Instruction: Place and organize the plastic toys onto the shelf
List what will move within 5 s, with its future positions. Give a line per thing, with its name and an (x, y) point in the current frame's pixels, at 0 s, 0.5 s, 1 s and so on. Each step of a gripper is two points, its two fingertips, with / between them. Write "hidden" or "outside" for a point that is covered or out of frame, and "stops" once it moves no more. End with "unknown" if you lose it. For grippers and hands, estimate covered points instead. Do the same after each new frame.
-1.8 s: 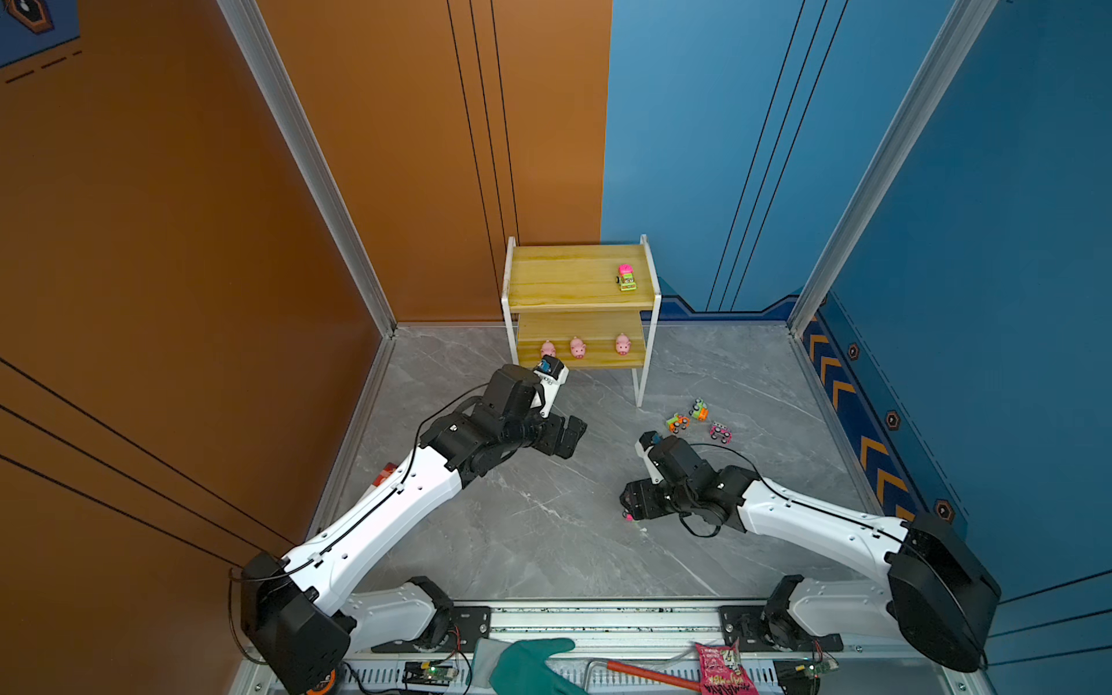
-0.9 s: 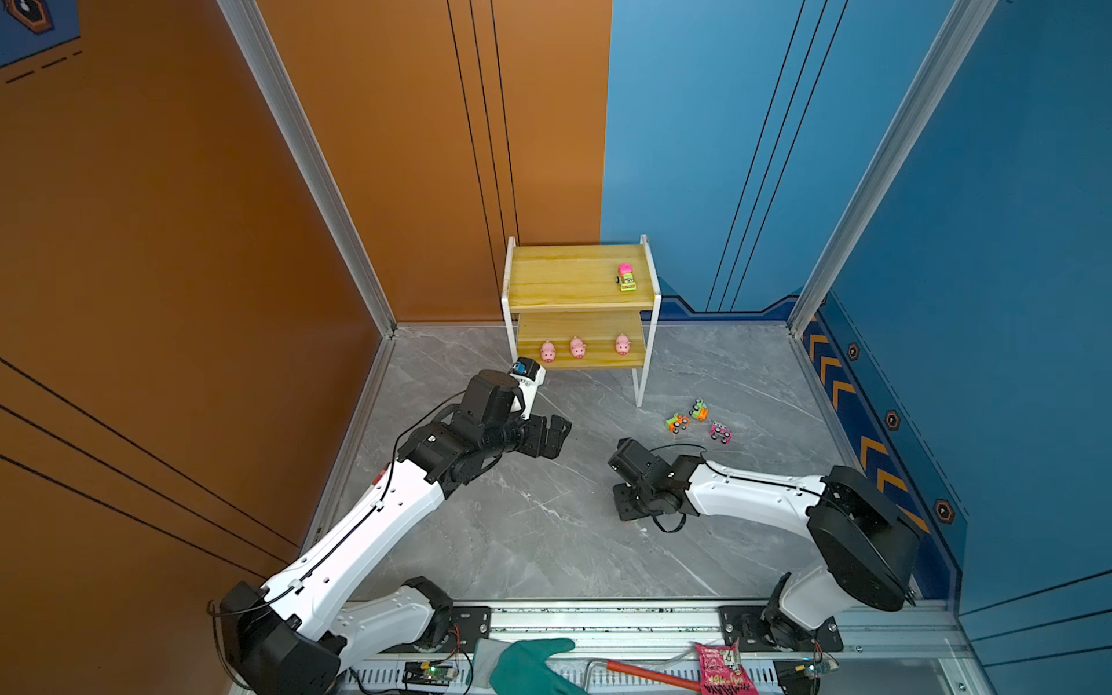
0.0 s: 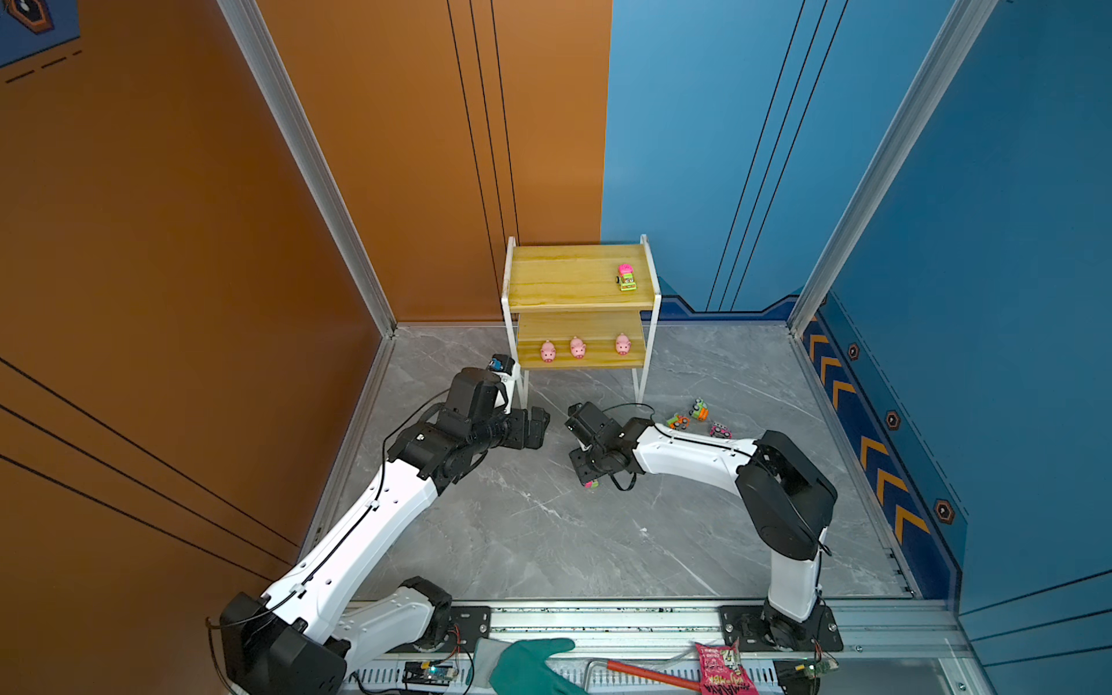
robot's left gripper: (504, 412)/(548, 418) (516, 450)/(561, 456) (561, 457)/(606, 459) (567, 471)/(606, 465) (574, 476)/(602, 472) (579, 480)/(600, 476) (581, 478)/(596, 473) (584, 467)/(598, 458) (588, 440)/(598, 427) (568, 449)/(592, 439) (590, 453)/(621, 467)
robot's right gripper: (576, 468)/(594, 459) (616, 439)/(641, 434) (658, 452)/(685, 451) (661, 450)/(688, 449) (657, 451)/(684, 451) (657, 451)/(683, 450) (657, 450)/(683, 450) (637, 452)/(661, 449) (613, 460)/(635, 455) (616, 462)/(639, 460) (654, 444)/(678, 447)

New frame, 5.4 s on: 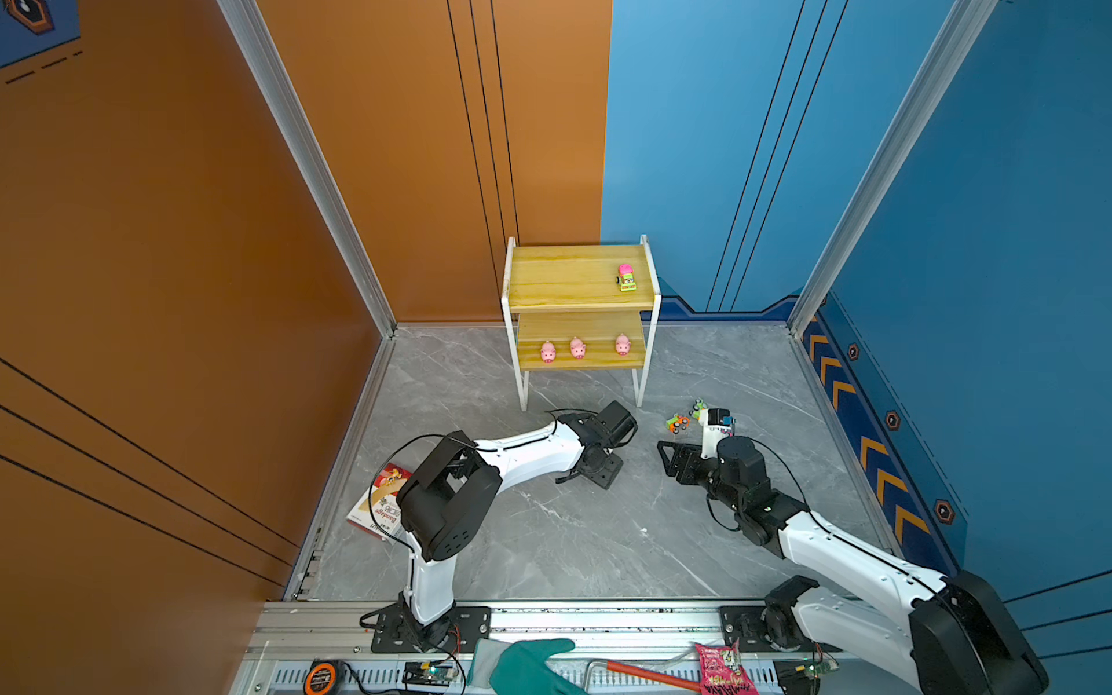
robot's left gripper: (585, 459)/(609, 475) (587, 465)/(606, 478) (596, 461)/(609, 468) (569, 456)/(582, 455) (560, 458)/(571, 451) (548, 455)/(560, 445) (525, 454)/(547, 441) (497, 444)/(537, 435) (472, 450)/(515, 444) stops
robot's right gripper: (659, 445)/(683, 448) (659, 445)/(683, 448) (659, 445)/(683, 448) (655, 448)/(680, 450) (649, 447)/(673, 448) (639, 448)/(663, 447) (609, 459)/(634, 445) (566, 465)/(575, 433) (561, 467)/(563, 436) (557, 461)/(558, 431) (559, 457)/(559, 437)

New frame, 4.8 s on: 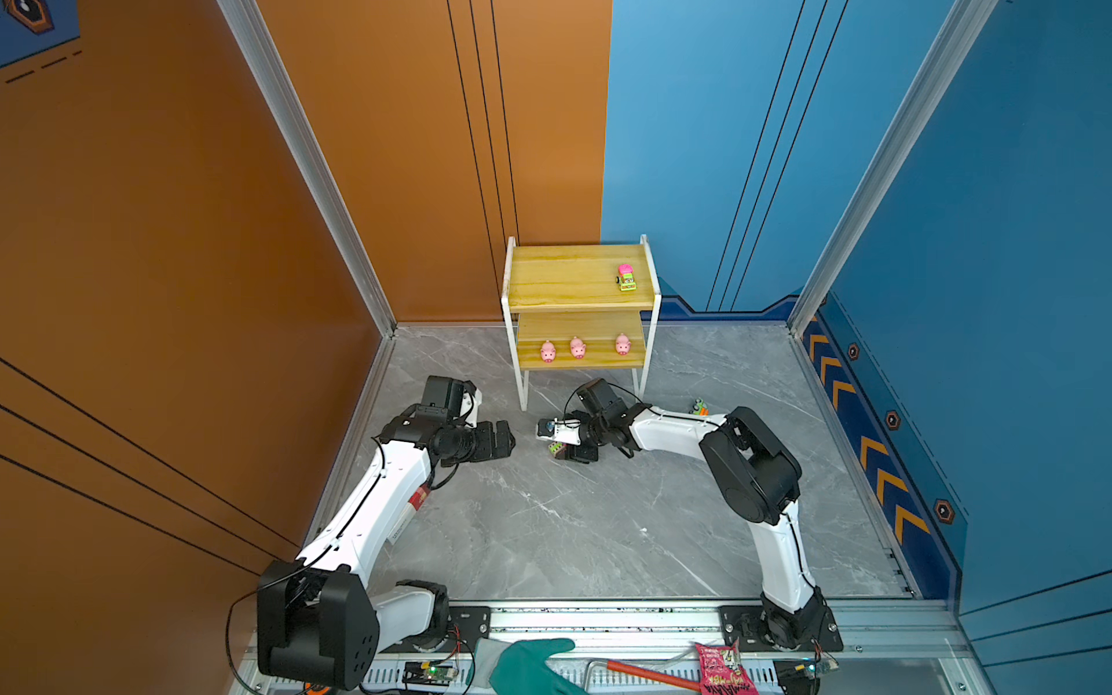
robot's right gripper: (557, 457)/(558, 433) (559, 453)/(559, 439) (560, 456)/(561, 446) (563, 460)/(569, 450) (569, 453)/(579, 448) (567, 455)/(579, 452) (564, 456)/(585, 449) (568, 453)/(592, 444) (562, 455)/(584, 445) (565, 449)/(577, 444) (563, 450)/(572, 445)

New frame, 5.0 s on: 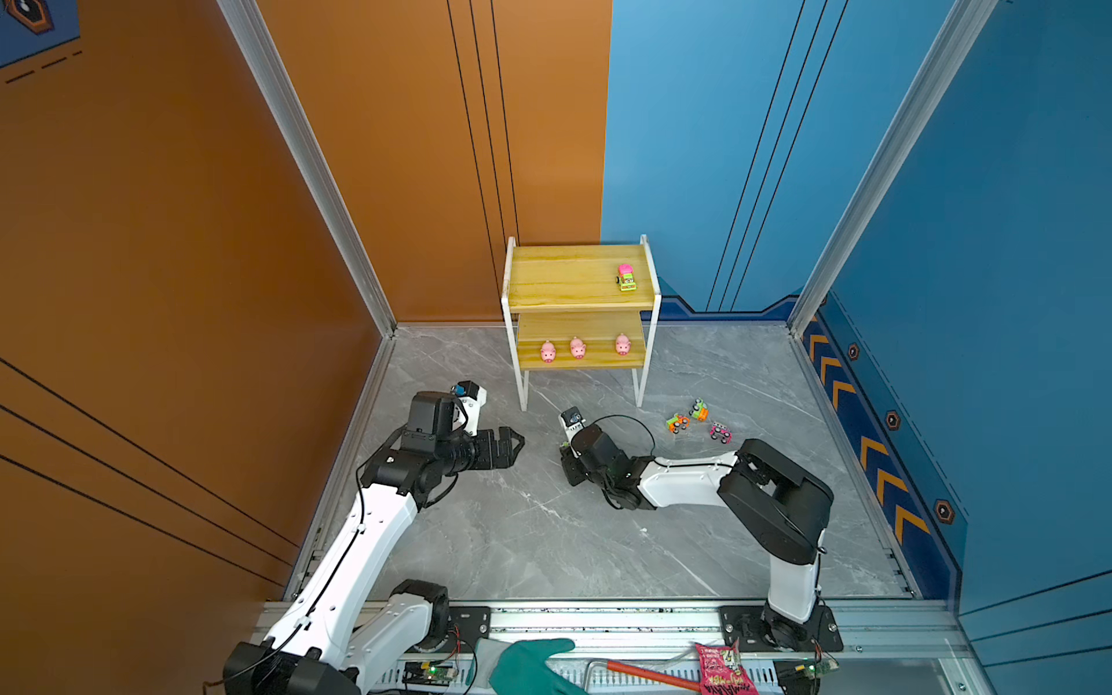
pink and green toy car: (566, 450) (563, 389) (586, 304) (587, 283) hidden hidden hidden hidden (603, 278) stops
robot's left gripper: (484, 443)/(523, 441) (480, 442)/(519, 439) (491, 433)/(531, 435) (510, 409)/(552, 417) (510, 409)/(552, 417) (511, 410)/(553, 418) (510, 411)/(552, 419) (509, 413)/(551, 421) (507, 424)/(548, 430) (524, 433)/(564, 444) (527, 436)/(567, 447)
robot's right gripper: (563, 450)/(572, 445) (557, 392)/(567, 386) (578, 306)/(590, 302) (585, 281)/(597, 278) (597, 267)/(609, 264) (598, 268)/(610, 266) (592, 272)/(611, 268) (579, 265)/(613, 256) (651, 274)/(699, 268) (729, 387)/(765, 398) (721, 426)/(751, 440)

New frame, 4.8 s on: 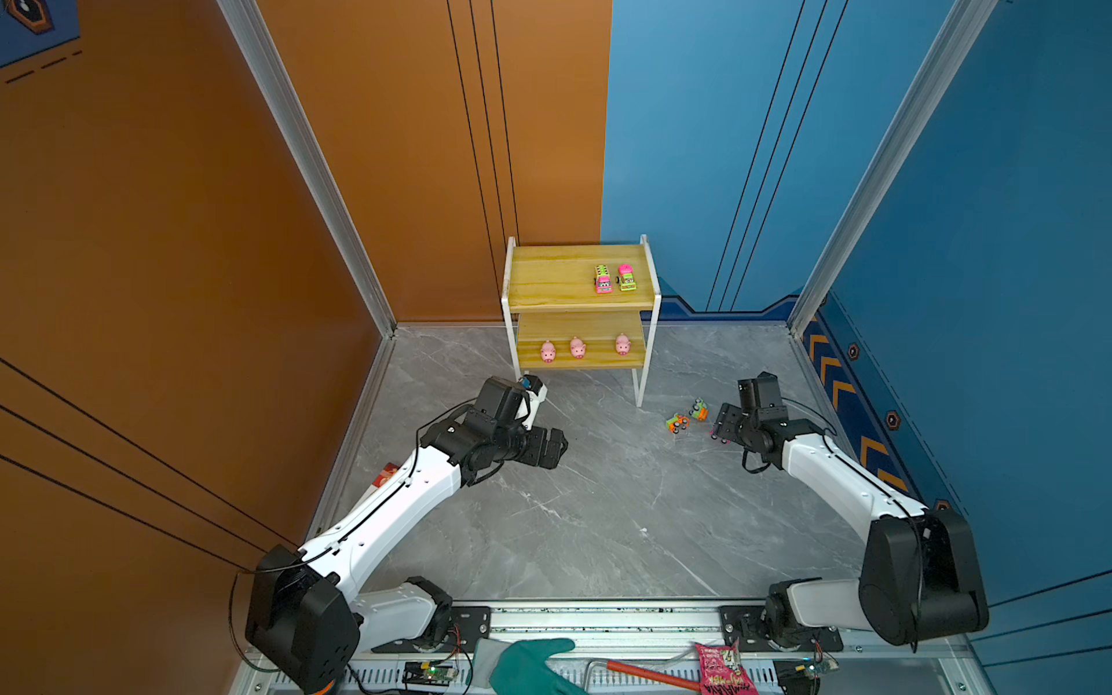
pink toy car with dark wheels: (719, 433) (719, 433) (719, 433) (719, 433) hidden hidden hidden hidden hidden hidden (582, 473)
robot's left gripper: (527, 436)/(567, 446) (527, 436)/(567, 447) (523, 434)/(562, 443) (515, 429)/(555, 436) (508, 427)/(548, 431) (502, 424)/(542, 428) (501, 423)/(542, 426) (500, 424)/(541, 427) (499, 425)/(540, 428) (501, 425)/(542, 429) (510, 433)/(552, 441)
robot's right gripper: (721, 420)/(753, 432) (714, 424)/(742, 438) (706, 426)/(732, 437) (709, 424)/(728, 431) (702, 424)/(720, 429) (632, 449)/(650, 448) (584, 459)/(605, 457) (574, 451)/(596, 450) (574, 462)/(595, 460) (568, 489)/(590, 482) (586, 468)/(609, 462)

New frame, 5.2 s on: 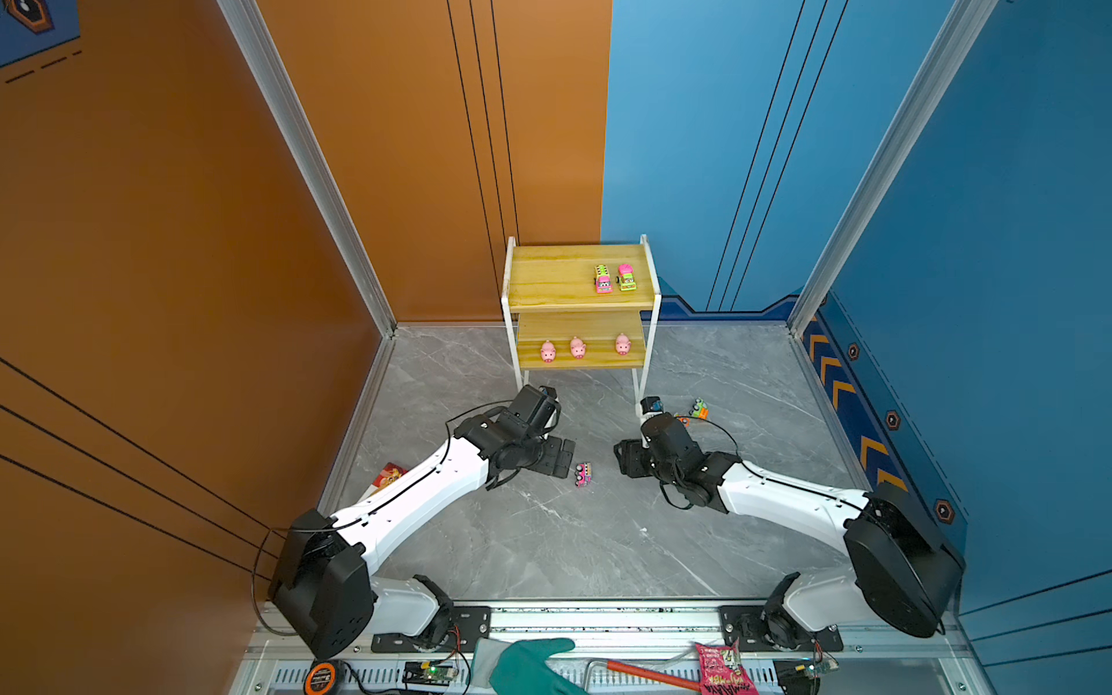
pink toy car with dark wheels: (582, 473) (582, 473) (582, 473) (582, 473) (566, 466) (573, 455) (572, 445) (573, 442) (573, 444) (573, 446) (572, 466)
robot's left gripper: (527, 447)/(569, 458) (560, 461)/(602, 469) (566, 468)/(600, 469) (576, 469)/(591, 468) (562, 462)/(574, 457) (570, 448)/(579, 439) (567, 440)/(573, 428) (567, 436)/(573, 424) (566, 439)/(572, 427) (561, 443)/(572, 422) (535, 454)/(560, 431)
robot's right gripper: (615, 450)/(638, 448) (645, 455)/(670, 455) (650, 456)/(674, 457) (647, 455)/(671, 456) (624, 455)/(646, 453) (584, 452)/(602, 447) (573, 456)/(592, 451) (565, 449)/(582, 445) (566, 441)/(575, 440) (565, 443)/(574, 441) (566, 475)/(575, 468)

